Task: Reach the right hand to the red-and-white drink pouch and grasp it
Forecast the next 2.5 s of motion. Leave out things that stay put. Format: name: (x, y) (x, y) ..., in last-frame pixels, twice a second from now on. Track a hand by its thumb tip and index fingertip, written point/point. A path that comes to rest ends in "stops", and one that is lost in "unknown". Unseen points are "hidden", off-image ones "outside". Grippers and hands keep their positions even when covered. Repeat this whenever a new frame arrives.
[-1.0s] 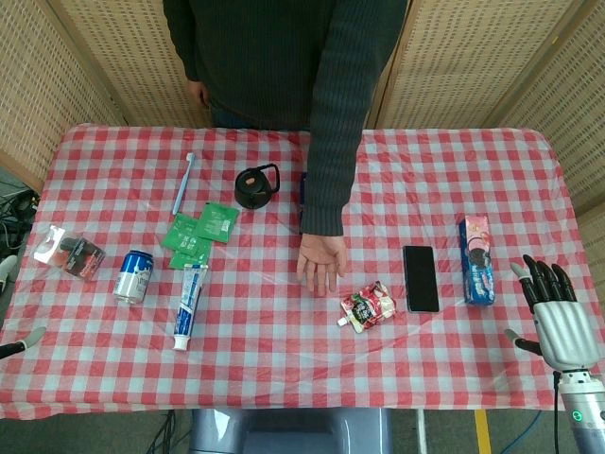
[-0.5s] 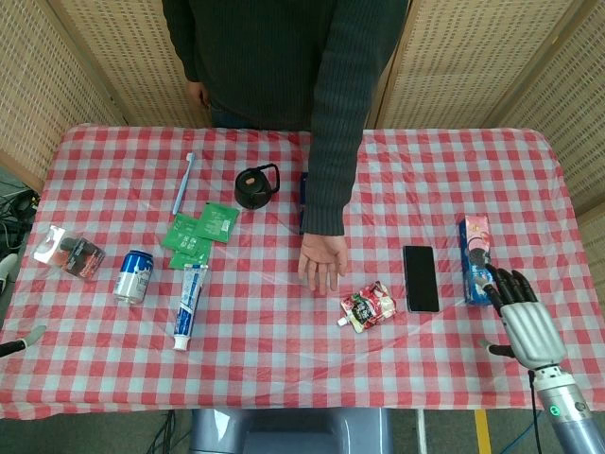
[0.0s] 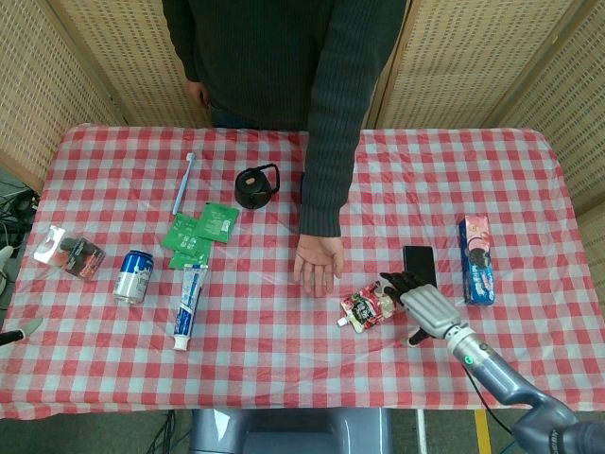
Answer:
red-and-white drink pouch: (368, 306) (368, 306) (370, 314) (355, 303) (316, 276) (316, 269)
right robot hand: (407, 343)/(386, 289) (387, 327)/(364, 283) (386, 328)/(369, 294) (372, 315)/(356, 281) (331, 288)/(312, 246) (330, 279)/(303, 203)

